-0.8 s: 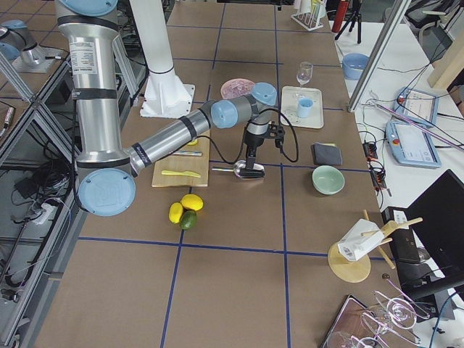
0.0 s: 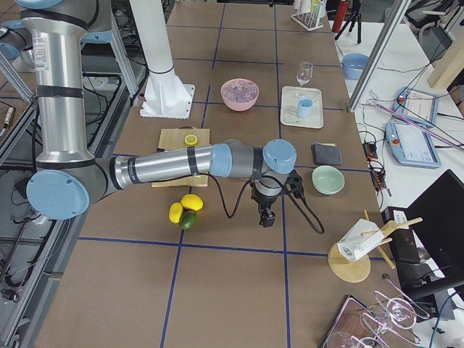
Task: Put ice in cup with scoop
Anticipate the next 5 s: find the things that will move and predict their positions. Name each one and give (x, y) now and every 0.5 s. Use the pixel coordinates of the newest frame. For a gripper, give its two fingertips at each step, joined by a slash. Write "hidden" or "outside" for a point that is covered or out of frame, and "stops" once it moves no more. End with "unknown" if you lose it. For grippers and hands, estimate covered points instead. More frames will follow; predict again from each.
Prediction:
robot's left gripper: (274, 0)/(270, 7) outside outside stops
robot's right gripper: (254, 199)/(262, 222) (257, 203)/(265, 227) (265, 198)/(269, 223) (264, 201)/(267, 226) (262, 210)/(265, 236) (257, 222)/(258, 249) (252, 226)/(253, 253) (252, 226)/(253, 253) (253, 226)/(254, 253) stops

